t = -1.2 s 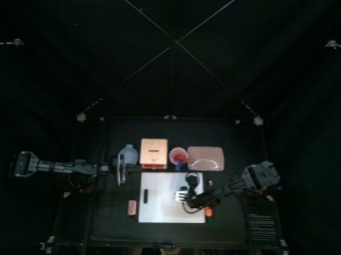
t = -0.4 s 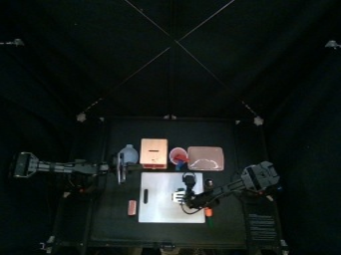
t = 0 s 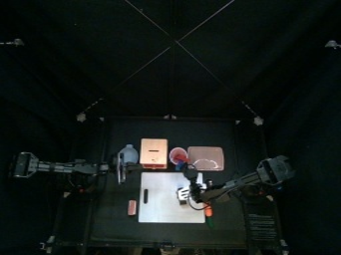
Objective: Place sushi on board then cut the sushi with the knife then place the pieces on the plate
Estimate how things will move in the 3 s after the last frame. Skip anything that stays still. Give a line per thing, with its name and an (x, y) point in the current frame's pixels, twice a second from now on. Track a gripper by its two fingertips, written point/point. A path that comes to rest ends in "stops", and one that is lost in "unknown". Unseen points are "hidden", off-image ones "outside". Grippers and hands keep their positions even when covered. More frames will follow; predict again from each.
right gripper: (178, 195)/(195, 188) (190, 179)/(207, 166) (191, 165)/(201, 147) (186, 168)/(193, 149) (180, 171)/(184, 151) (177, 171)/(179, 150) (177, 167)/(178, 148)

